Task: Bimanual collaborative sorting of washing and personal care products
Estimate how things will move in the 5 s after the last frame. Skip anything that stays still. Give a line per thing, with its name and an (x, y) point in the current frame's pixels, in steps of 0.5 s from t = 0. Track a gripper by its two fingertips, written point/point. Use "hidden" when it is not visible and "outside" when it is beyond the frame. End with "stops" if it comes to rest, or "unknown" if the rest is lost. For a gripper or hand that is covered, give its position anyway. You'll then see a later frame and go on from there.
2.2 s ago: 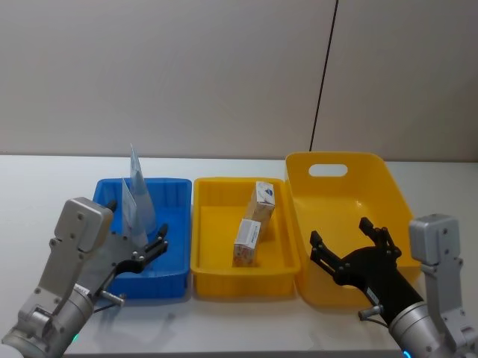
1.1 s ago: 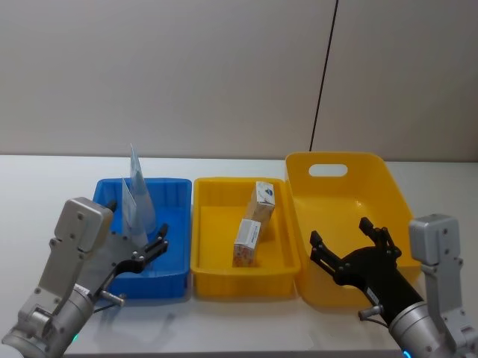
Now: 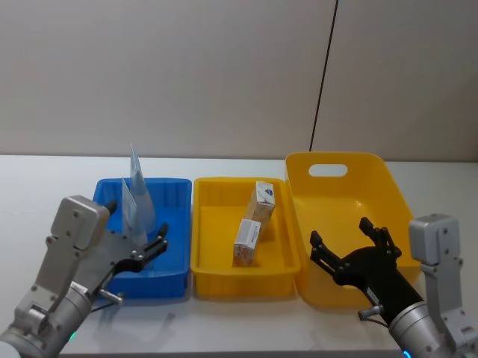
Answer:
blue and white cleanser tube: (134, 227) (134, 227) (134, 227) (134, 227) (134, 227) (135, 226) (136, 224) (136, 222) (146, 196) (170, 175) (211, 181)
robot's left gripper: (116, 203)/(164, 227) (108, 213)/(155, 234) (111, 220)/(156, 239) (120, 215)/(163, 232) (114, 208)/(158, 221) (116, 207)/(155, 218) (126, 210)/(145, 215) (131, 210)/(142, 213) (142, 181)/(153, 185) (168, 157)/(178, 162) (210, 165)/(219, 171)

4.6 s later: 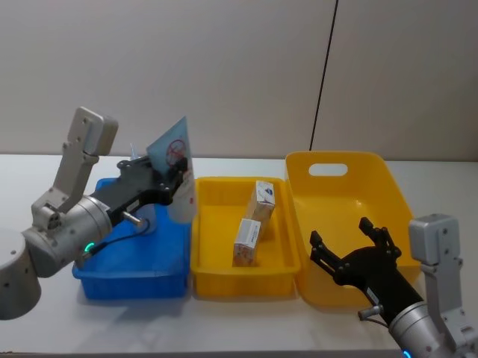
blue and white cleanser tube: (176, 172) (216, 182) (233, 190) (239, 193) (240, 193) (240, 193) (240, 193) (239, 193) (237, 191) (242, 187) (256, 179)
robot's left gripper: (175, 156)/(185, 162) (217, 168)/(226, 174) (234, 174)/(243, 181) (239, 176)/(247, 183) (240, 177)/(249, 183) (241, 177)/(249, 183) (241, 177)/(249, 183) (241, 177)/(249, 183) (240, 176)/(249, 183) (239, 173)/(256, 187) (231, 168)/(263, 193)
robot's right gripper: (313, 234)/(361, 219) (313, 234)/(361, 219) (310, 236)/(358, 220) (289, 236)/(333, 216) (265, 227)/(307, 204) (236, 236)/(275, 208) (218, 233)/(255, 204) (206, 217)/(240, 191) (209, 208)/(229, 192) (212, 204)/(225, 194) (231, 191)/(241, 184)

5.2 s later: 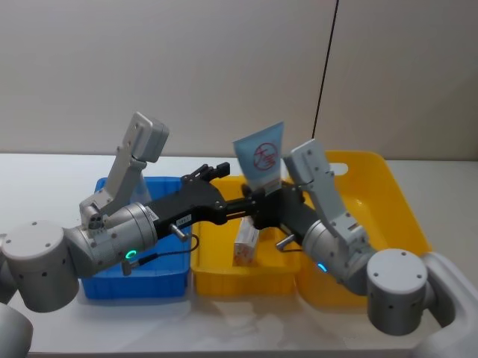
blue and white cleanser tube: (262, 175) (312, 160) (361, 145) (376, 155) (381, 171) (380, 179) (371, 193) (350, 213) (341, 222) stops
robot's right gripper: (244, 185)/(255, 178) (290, 163)/(301, 157) (340, 142)/(353, 139) (365, 161)/(378, 161) (364, 177)/(376, 177) (359, 181)/(371, 182) (350, 182)/(375, 184) (339, 182)/(385, 186) (339, 181)/(385, 185) (335, 155)/(381, 159) (327, 118)/(374, 122)

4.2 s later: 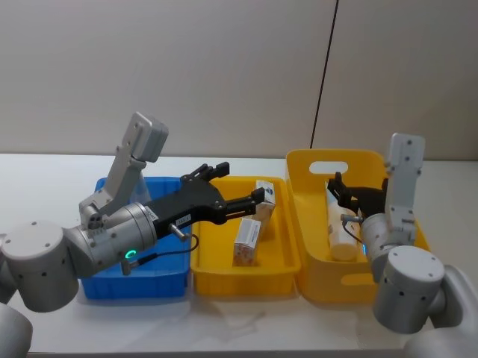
robot's left gripper: (230, 167)/(263, 193) (230, 167)/(263, 193) (221, 172)/(256, 198) (188, 185)/(227, 211) (154, 195)/(197, 220) (120, 202)/(168, 226) (116, 203)/(164, 227) stops
robot's right gripper: (338, 173)/(384, 177) (332, 142)/(379, 146) (327, 117)/(375, 121) (328, 147)/(377, 147) (323, 188)/(372, 181) (313, 230)/(362, 216) (313, 234)/(361, 219) (301, 236)/(349, 219) (261, 243)/(305, 222) (242, 245)/(286, 227) (234, 246)/(279, 231)

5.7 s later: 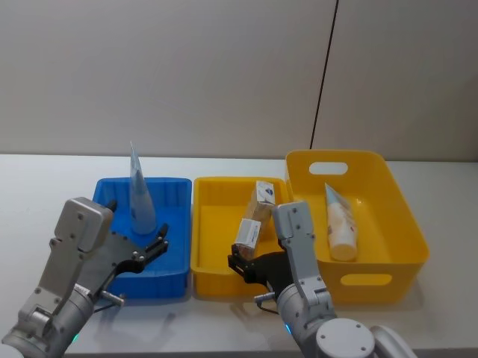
pink patterned pack with white label: (246, 242) (246, 242) (246, 242) (246, 242) (246, 244) (245, 237) (245, 202) (280, 163) (311, 165) (340, 178) (368, 190)
robot's right gripper: (233, 247)/(277, 235) (226, 244)/(270, 234) (225, 242)/(269, 233) (224, 244)/(267, 235) (232, 243)/(257, 238) (236, 237)/(252, 234) (235, 198)/(253, 195) (273, 146)/(292, 146) (334, 153)/(353, 155) (364, 176)/(383, 178) (363, 179)/(381, 182)

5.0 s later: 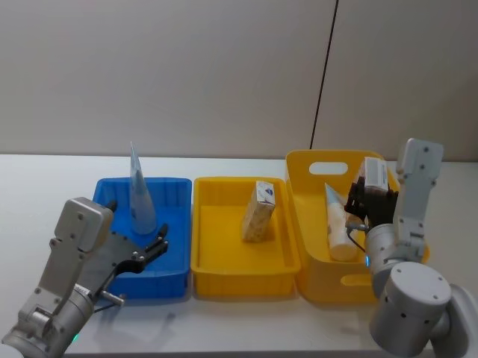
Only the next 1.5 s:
pink patterned pack with white label: (368, 190) (365, 208) (356, 257) (356, 257)
robot's right gripper: (363, 179)/(381, 182) (359, 183)/(382, 187) (347, 182)/(393, 191) (344, 175)/(392, 184)

